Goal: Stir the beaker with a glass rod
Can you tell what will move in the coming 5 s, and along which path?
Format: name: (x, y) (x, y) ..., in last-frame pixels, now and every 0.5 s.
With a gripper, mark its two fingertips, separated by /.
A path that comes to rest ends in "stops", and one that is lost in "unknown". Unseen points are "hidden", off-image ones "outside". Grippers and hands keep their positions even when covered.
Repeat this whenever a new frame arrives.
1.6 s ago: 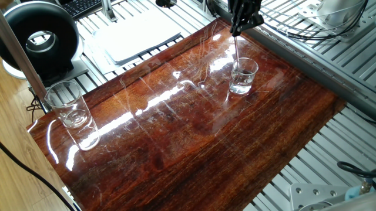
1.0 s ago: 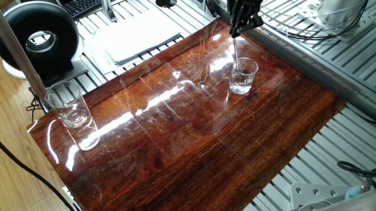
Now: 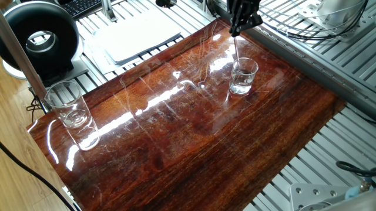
glass rod: (237, 60) (234, 60) (234, 60) (234, 60) (234, 60) (235, 60) (235, 60) (229, 64) stops
gripper: (233, 34)/(232, 32) (230, 34)/(229, 33) (228, 35)/(227, 33) (228, 35)/(227, 34) (229, 36)/(227, 34) (229, 37)/(226, 33) (229, 38)/(225, 33) (229, 39)/(225, 33) (228, 33)/(227, 32) (217, 36)/(217, 35) (209, 38)/(210, 38)

